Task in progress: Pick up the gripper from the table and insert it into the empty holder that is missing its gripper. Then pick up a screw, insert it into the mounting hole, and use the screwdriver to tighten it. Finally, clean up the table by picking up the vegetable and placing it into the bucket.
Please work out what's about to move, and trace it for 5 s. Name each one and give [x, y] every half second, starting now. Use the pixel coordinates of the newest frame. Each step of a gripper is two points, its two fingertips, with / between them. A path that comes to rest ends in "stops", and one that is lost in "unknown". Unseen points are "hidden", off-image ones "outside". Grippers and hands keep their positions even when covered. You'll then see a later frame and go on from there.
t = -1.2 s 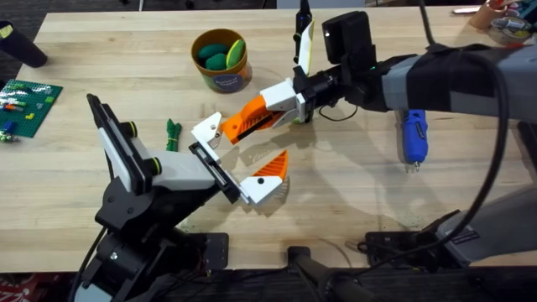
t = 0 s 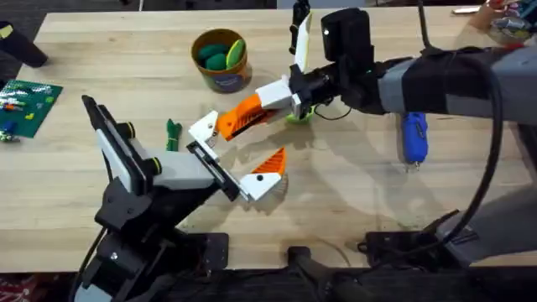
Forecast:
orange gripper finger: [238, 124] [231, 122] [225, 122] [236, 128] [238, 129] [240, 131] [239, 129] [235, 130] [244, 136] [249, 139] [249, 139]
left gripper: [263, 112]/[284, 148] [256, 110]/[279, 139] [249, 108]/[274, 133] [261, 115]/[284, 148] [262, 117]/[288, 155] [264, 119]/[291, 161] [261, 119]/[290, 159] [258, 119]/[289, 157] [268, 128]/[295, 170] [275, 135]/[300, 180] [275, 135]/[300, 180]
right gripper: [218, 126]/[227, 137] [211, 125]/[221, 136] [206, 125]/[215, 136] [217, 131]/[227, 142] [222, 125]/[232, 138] [227, 119]/[237, 135] [227, 119]/[237, 135] [225, 116]/[240, 140] [238, 112]/[252, 139] [261, 115]/[269, 138] [283, 124]/[285, 140]

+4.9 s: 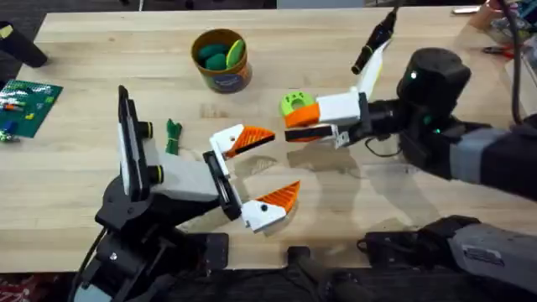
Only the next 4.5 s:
right gripper: [285, 123]/[286, 139] [274, 128]/[279, 145] [251, 126]/[261, 142] [250, 132]/[257, 142] [247, 132]/[255, 141] [246, 130]/[254, 140] [246, 129]/[254, 140] [245, 129]/[253, 139] [243, 127]/[252, 139] [242, 126]/[252, 139]

